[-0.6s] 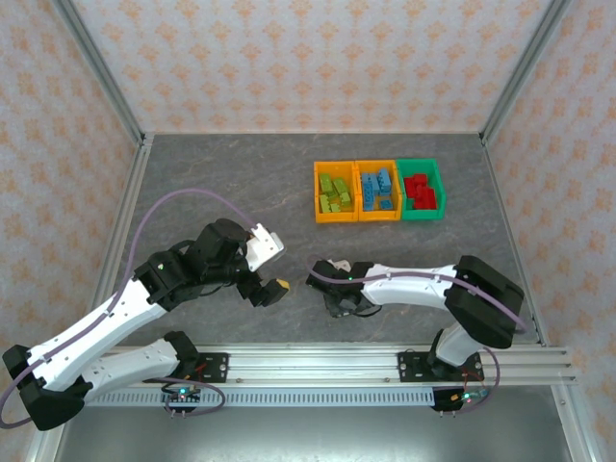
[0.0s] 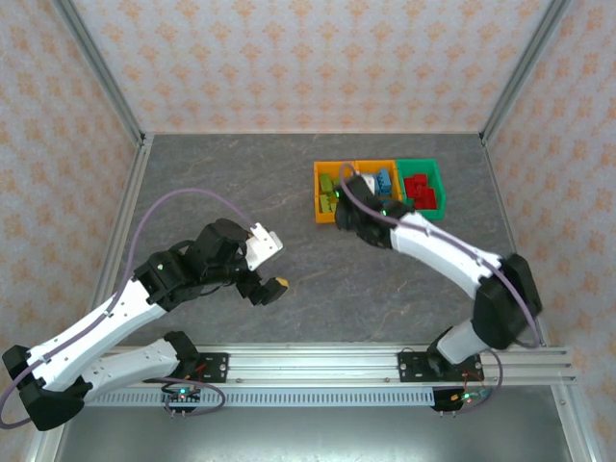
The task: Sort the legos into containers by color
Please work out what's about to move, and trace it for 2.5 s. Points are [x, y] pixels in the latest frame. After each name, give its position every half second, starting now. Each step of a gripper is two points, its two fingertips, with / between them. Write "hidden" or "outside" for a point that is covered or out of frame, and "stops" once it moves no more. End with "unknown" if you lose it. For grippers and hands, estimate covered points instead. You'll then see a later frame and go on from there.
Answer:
robot's left gripper: [263, 248]/[285, 281] [259, 244]/[282, 276] [238, 230]/[270, 257] [187, 235]/[227, 237] [175, 228]/[210, 223] [184, 220]/[218, 217]
robot's right gripper: [344, 213]/[353, 214] [336, 171]/[347, 172] [364, 183]/[381, 185] [425, 228]/[462, 238] [429, 221]/[461, 234] [426, 214]/[458, 225]

